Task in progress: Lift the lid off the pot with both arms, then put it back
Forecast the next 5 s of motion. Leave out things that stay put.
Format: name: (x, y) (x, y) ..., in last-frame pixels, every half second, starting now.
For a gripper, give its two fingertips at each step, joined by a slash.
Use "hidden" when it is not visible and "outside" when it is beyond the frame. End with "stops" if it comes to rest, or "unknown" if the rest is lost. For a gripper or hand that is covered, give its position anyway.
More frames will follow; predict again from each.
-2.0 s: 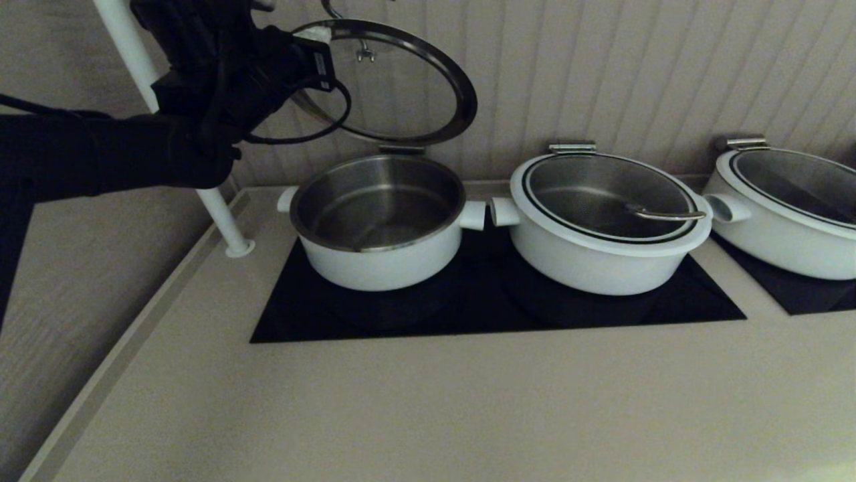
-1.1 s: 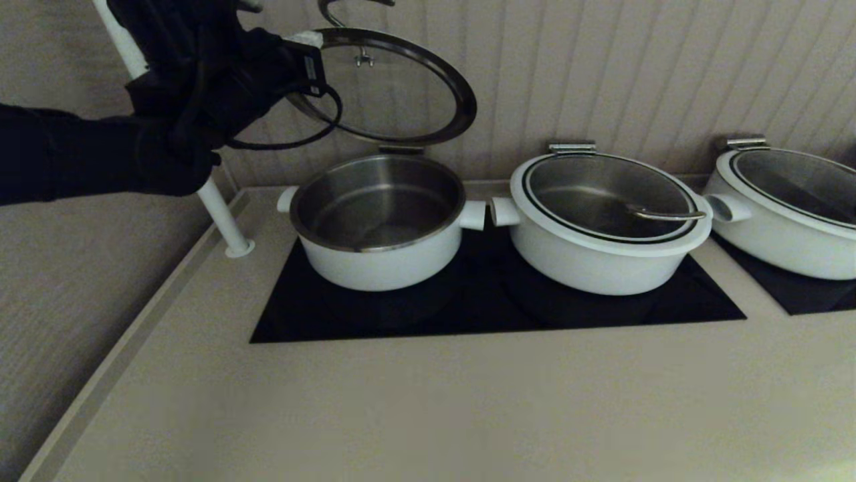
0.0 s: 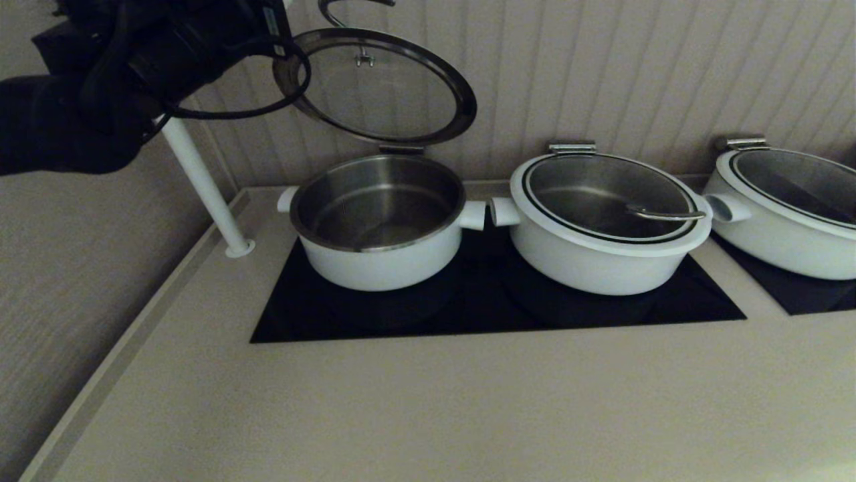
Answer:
robot's left gripper: outside outside outside (327, 1)/(329, 1) (331, 14)/(333, 15) (329, 31)/(331, 31) (314, 5)/(316, 5) (323, 22)/(325, 23) (327, 31)/(329, 32) (327, 33)/(328, 34) (327, 48)/(329, 49)

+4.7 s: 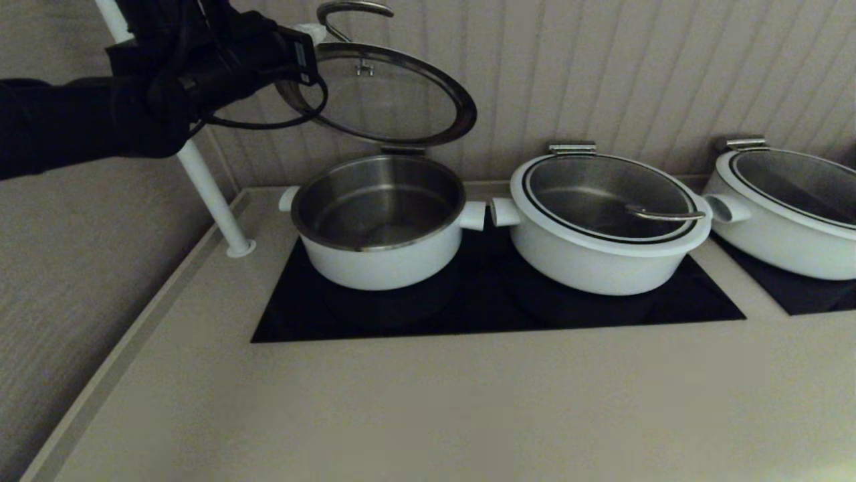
glass pot lid with white rim: (376, 95) (375, 102) (373, 120) (373, 126) (373, 127) (373, 132) (373, 143) (373, 153) (373, 162) (373, 171) (373, 178)
robot's left gripper: (327, 38)/(329, 38) (327, 52)/(329, 52) (324, 69)/(326, 69) (317, 87)/(319, 87) (303, 95)/(305, 96) (303, 103)/(305, 103) (305, 128)/(306, 128) (302, 141)/(303, 141) (305, 158)/(307, 158) (305, 174)/(307, 174) (307, 190)/(309, 191)

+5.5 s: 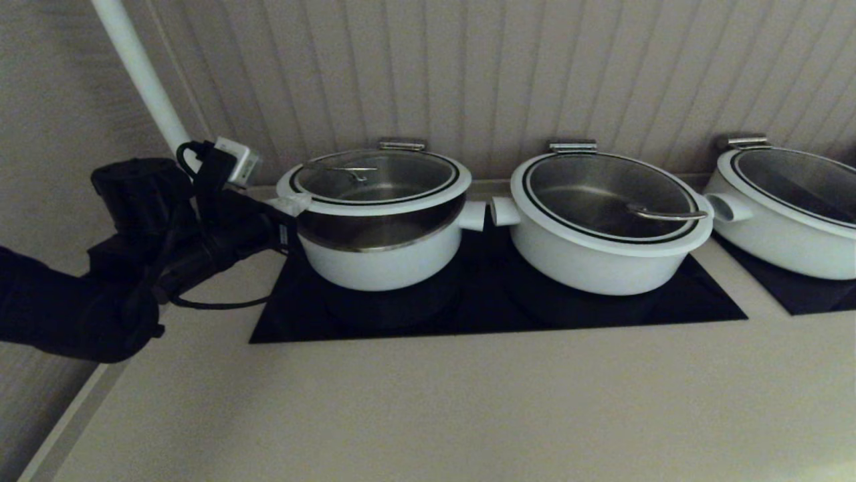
glass pot lid with white rim: (374, 182) (375, 187) (376, 191) (378, 197) stops
robot's left gripper: (308, 196)/(310, 197) (316, 204)/(318, 205) (324, 209)/(326, 210) (330, 229)/(331, 230) (328, 234)/(330, 234) (324, 239)/(326, 240) (313, 251)/(315, 251) (294, 247)/(296, 248) (257, 272)/(259, 273) (197, 323)/(200, 324) (115, 348)/(119, 348)

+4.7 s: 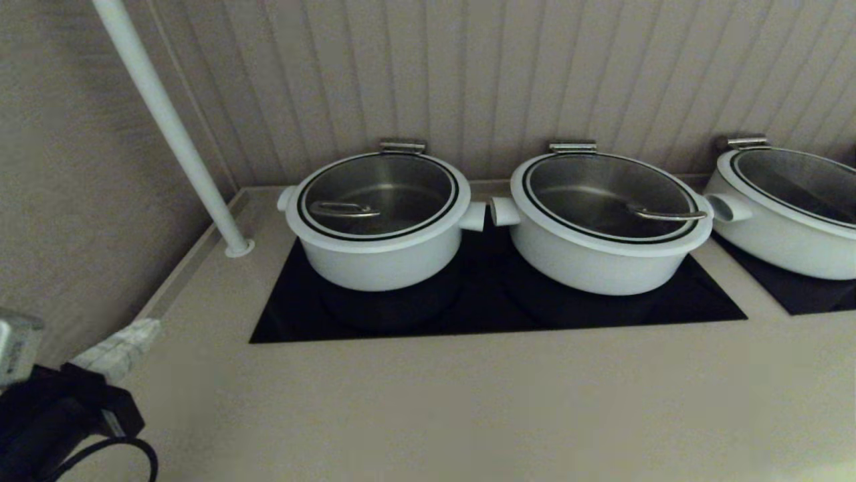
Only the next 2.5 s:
robot's left gripper: (153, 322)/(156, 323) (78, 403)/(82, 403) outside outside outside outside

